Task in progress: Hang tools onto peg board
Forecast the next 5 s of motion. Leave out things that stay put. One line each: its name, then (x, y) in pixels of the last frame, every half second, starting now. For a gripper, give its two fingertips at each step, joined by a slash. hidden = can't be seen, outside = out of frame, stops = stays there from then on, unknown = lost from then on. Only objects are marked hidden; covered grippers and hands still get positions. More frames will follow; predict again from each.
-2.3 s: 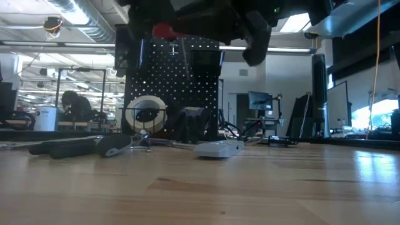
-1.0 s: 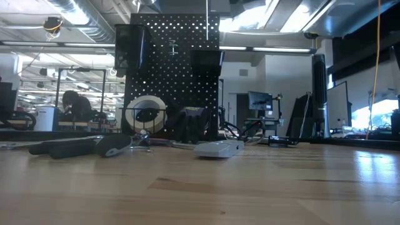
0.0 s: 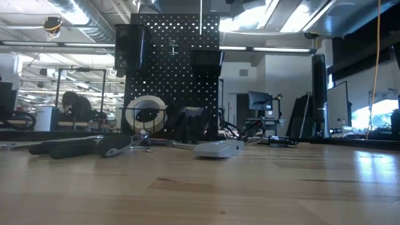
red T-handle hex key: (201, 2) hidden hidden (135, 2) (136, 21) hidden hidden hidden hidden hidden hidden
robot's left gripper: outside outside outside outside (129, 8)/(131, 8) (132, 28)/(134, 27) (128, 20)/(134, 17) outside (142, 15)/(142, 2) (146, 59)/(148, 51) (164, 103)/(166, 104)
robot's right gripper: outside outside outside outside/(236, 12) (243, 0)/(236, 12) outside/(237, 11) outside/(237, 11) outside/(237, 11) outside/(237, 11) outside/(237, 12) (243, 8)/(235, 20)

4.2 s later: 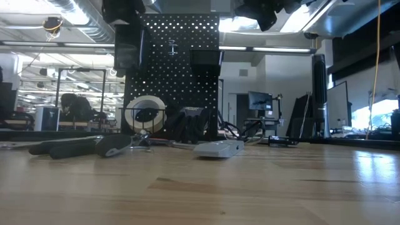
metal scissors: (61, 141) (61, 141) (61, 141) (61, 141) (61, 141) (61, 141) (61, 141) (60, 141) (71, 124) (106, 78) (140, 36)
robot's left gripper: (142, 28)/(144, 15) (151, 84)/(153, 81) (161, 108)/(161, 110) (102, 112)/(97, 115) (65, 103)/(59, 106) (54, 136)/(54, 137) (49, 145)/(49, 147) (52, 147)/(52, 147) (65, 127)/(65, 127) (99, 85)/(99, 85) (143, 22)/(143, 22)
robot's right gripper: outside/(237, 12) outside/(237, 12) (243, 11)/(235, 23) (245, 15)/(237, 26) (245, 15)/(237, 26) (243, 12)/(235, 23) (243, 12)/(235, 23) (243, 12)/(235, 23) (243, 12)/(235, 23) (244, 14)/(236, 25) (225, 22)/(222, 34)

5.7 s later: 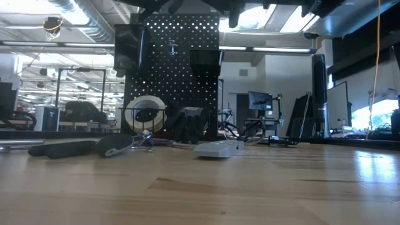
metal scissors: (166, 4) (169, 4) (170, 6) (177, 1) hidden hidden hidden hidden hidden hidden hidden
robot's left gripper: (157, 6)/(158, 6) (157, 6)/(158, 6) (157, 6)/(159, 7) outside (146, 2)/outside outside outside outside outside outside outside
robot's right gripper: outside outside outside outside outside outside outside outside outside outside outside/(235, 4)

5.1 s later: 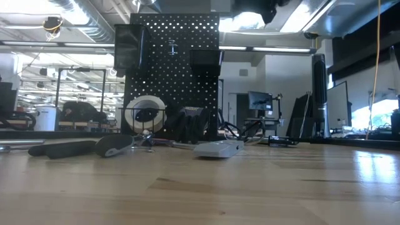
metal scissors: hidden (146, 1) (153, 2) (176, 7) (205, 14) (214, 11) (220, 11) (215, 18) (210, 19) (211, 18) (215, 16)
robot's right gripper: outside/(233, 8) (237, 15)/(236, 23) (238, 21)/(236, 28) outside outside outside outside outside outside (218, 30)/(221, 33) (204, 26)/(209, 29)

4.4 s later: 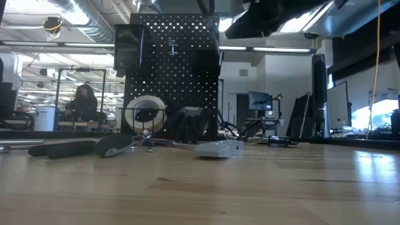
metal scissors: (211, 19) (214, 17) (218, 14) (221, 13) hidden hidden hidden hidden hidden (135, 2) hidden
robot's left gripper: outside outside outside outside outside outside outside outside outside outside (139, 13)/(149, 13)
robot's right gripper: (225, 33)/(228, 36) (204, 30)/(210, 32) (205, 25)/(207, 26) (211, 2)/(212, 5) outside outside outside outside outside outside/(221, 11) outside/(224, 9)

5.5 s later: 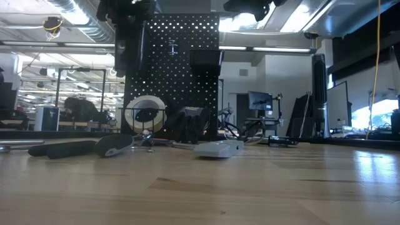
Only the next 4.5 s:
black-handled pliers: (70, 149) (70, 149) (70, 149) (70, 149) (70, 149) (70, 149) (70, 149) (70, 149) (70, 149) (61, 150)
robot's left gripper: (137, 26)/(147, 27) (130, 12)/(144, 11) outside (139, 20)/(136, 2) (141, 72)/(144, 66) (118, 109)/(123, 108) (115, 114)/(120, 114) stops
robot's right gripper: outside/(225, 7) outside/(225, 7) outside/(225, 7) (228, 5)/(223, 16) (219, 52)/(216, 57) (202, 69)/(203, 73) (173, 90)/(180, 93) (170, 131)/(180, 132) (170, 149)/(177, 149) (171, 148)/(174, 147)

